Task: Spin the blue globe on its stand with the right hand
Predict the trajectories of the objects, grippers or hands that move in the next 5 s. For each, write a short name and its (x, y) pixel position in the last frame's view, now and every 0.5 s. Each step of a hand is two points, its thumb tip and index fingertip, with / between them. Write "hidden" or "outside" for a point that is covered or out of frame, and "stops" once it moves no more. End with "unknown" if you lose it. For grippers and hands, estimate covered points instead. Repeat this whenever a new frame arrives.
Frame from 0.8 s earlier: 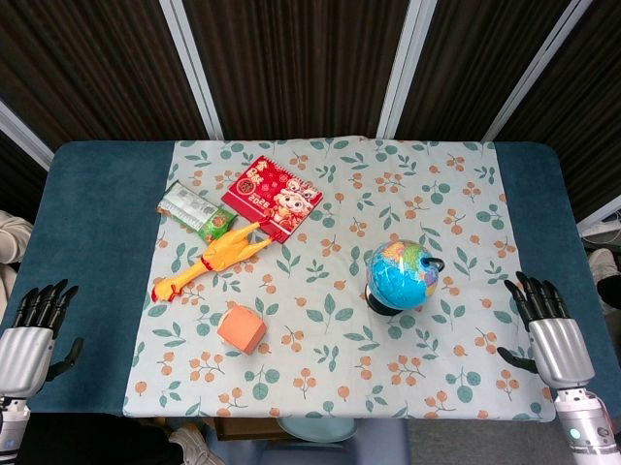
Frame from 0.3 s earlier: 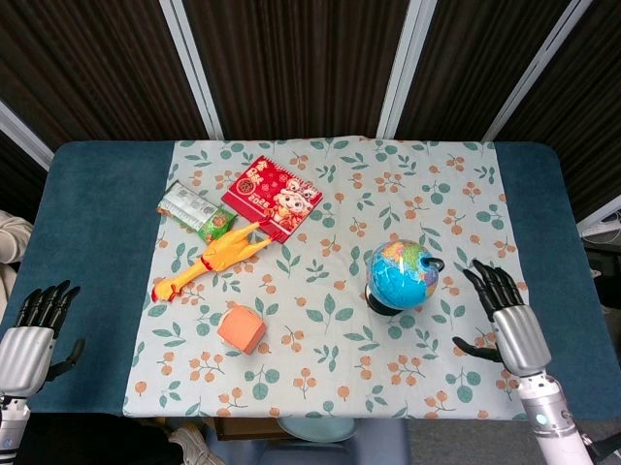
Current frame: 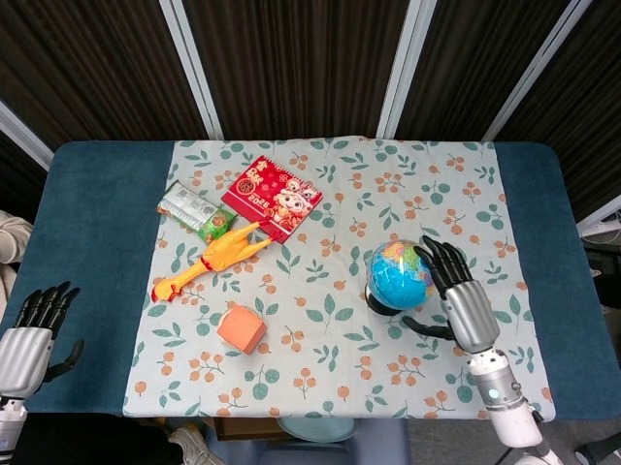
right robot hand: (403, 318)/(414, 247) (397, 305)/(409, 235) (404, 296)/(417, 226) (427, 292)/(443, 224) (449, 294)/(465, 227) (412, 303)/(422, 232) (397, 301)/(408, 230) (412, 296)/(423, 226) (431, 289)/(444, 221) (455, 301)/(467, 232) (502, 351)/(513, 282)

